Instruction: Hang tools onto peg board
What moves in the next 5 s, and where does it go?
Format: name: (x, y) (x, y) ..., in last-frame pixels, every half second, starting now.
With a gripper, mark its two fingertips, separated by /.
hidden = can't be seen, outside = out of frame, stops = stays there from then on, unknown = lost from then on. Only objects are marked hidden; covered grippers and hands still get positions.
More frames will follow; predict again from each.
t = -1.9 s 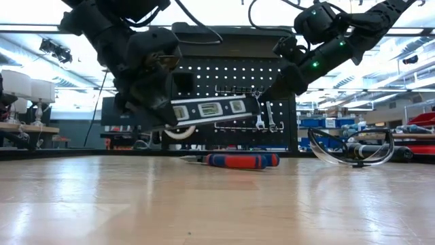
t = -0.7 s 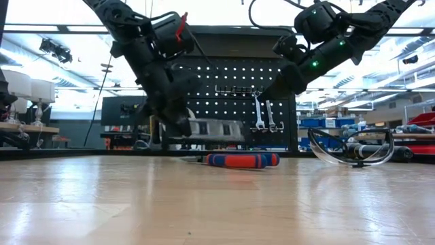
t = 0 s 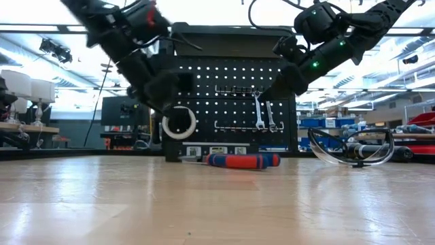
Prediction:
robot's left gripper: (170, 116)/(176, 117) (161, 121)/(167, 118) (167, 106)/(171, 102) (154, 118)/(160, 114) (159, 121)/(165, 117) (161, 117)/(169, 115) (160, 121)/(171, 120) (161, 126)/(172, 125) (165, 124)/(171, 123) (169, 123)/(170, 122) (171, 120)/(172, 119)
robot's right gripper: (259, 100)/(260, 100) (256, 96)/(257, 96) (256, 97)/(257, 96) (255, 95)/(256, 94) (253, 91)/(254, 90) (254, 92)/(255, 91) (252, 89)/(253, 88) stops

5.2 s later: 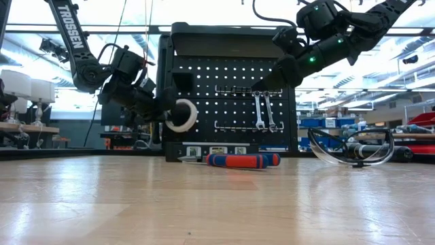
white tape roll: (181, 116) (176, 115) (170, 118) (162, 129) (140, 133) (118, 138) (99, 154) (84, 159) stops
robot's left gripper: (171, 120)/(172, 119) (170, 118)/(171, 118) (156, 116)/(157, 116) (156, 136)/(157, 136) (132, 136)/(132, 136) (114, 137)/(114, 136) (148, 113)/(152, 111) (186, 22)/(191, 20) (199, 12)/(204, 8) (196, 18)/(201, 16) (192, 27)/(196, 25)

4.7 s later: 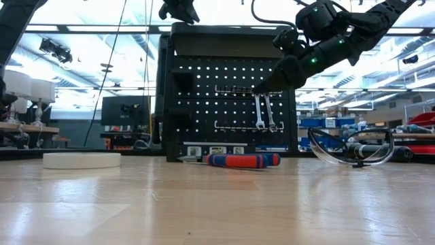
clear safety glasses: hidden hidden hidden hidden hidden (220, 5) (212, 30) (188, 78) (163, 121) (138, 143) (138, 146)
robot's left gripper: (193, 23)/(198, 21) (191, 31)/(196, 29) (190, 34)/(195, 32) (196, 31)/(196, 31) (204, 22)/(204, 22) outside (208, 36)/(208, 36) (175, 116)/(175, 116) (159, 110)/(159, 110) (145, 135)/(146, 135) (154, 115)/(157, 116)
robot's right gripper: (253, 91)/(254, 91) (253, 91)/(254, 91) (253, 91)/(254, 91) (253, 91)/(254, 91) (253, 91)/(254, 91) (272, 93)/(273, 92) (284, 102)/(285, 101) (285, 102)/(285, 101) (284, 101)/(284, 101) (278, 94)/(279, 94) (272, 84)/(274, 86)

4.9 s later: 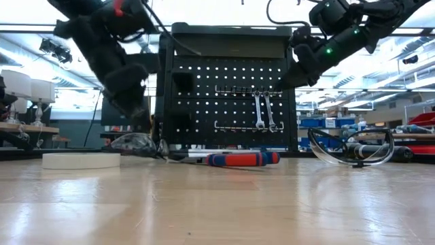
robot's left gripper: (146, 130)/(148, 129) (177, 44)/(182, 41) (155, 55)/(161, 51) (156, 61)/(162, 58) (156, 65)/(162, 63) stops
robot's right gripper: (274, 88)/(276, 90) (255, 70)/(260, 73) (245, 96)/(253, 96) (240, 94)/(252, 93) (242, 94)/(259, 94) (248, 102)/(263, 103) (248, 100)/(262, 102) (249, 101)/(262, 103) (250, 101)/(262, 103) (252, 102)/(260, 103) (255, 104)/(258, 104)

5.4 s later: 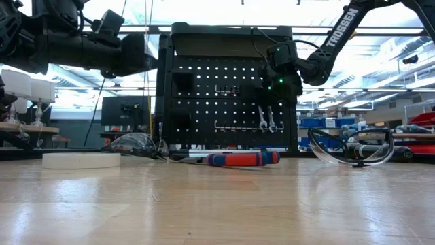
robot's right gripper: (255, 104)/(258, 104) (255, 104)/(257, 104) (255, 102)/(257, 102) (254, 107)/(259, 107) (252, 107)/(262, 106) (252, 118)/(264, 115) (252, 118)/(264, 112) (244, 95)/(260, 93) (236, 95)/(251, 95) (234, 79)/(243, 74) (251, 92)/(256, 88)

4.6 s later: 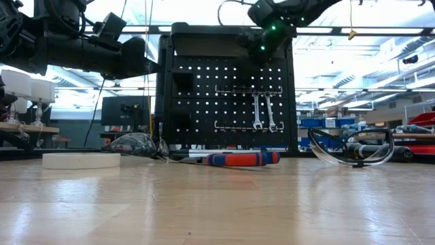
robot's right gripper: (237, 80)/(245, 76) (251, 93)/(256, 88) (252, 94)/(257, 91) (250, 92)/(255, 90) (253, 79)/(258, 77) (253, 103)/(263, 102) (245, 111)/(257, 111) (237, 109)/(250, 108) (235, 112)/(250, 112) (234, 108)/(249, 110) (234, 101)/(250, 102)

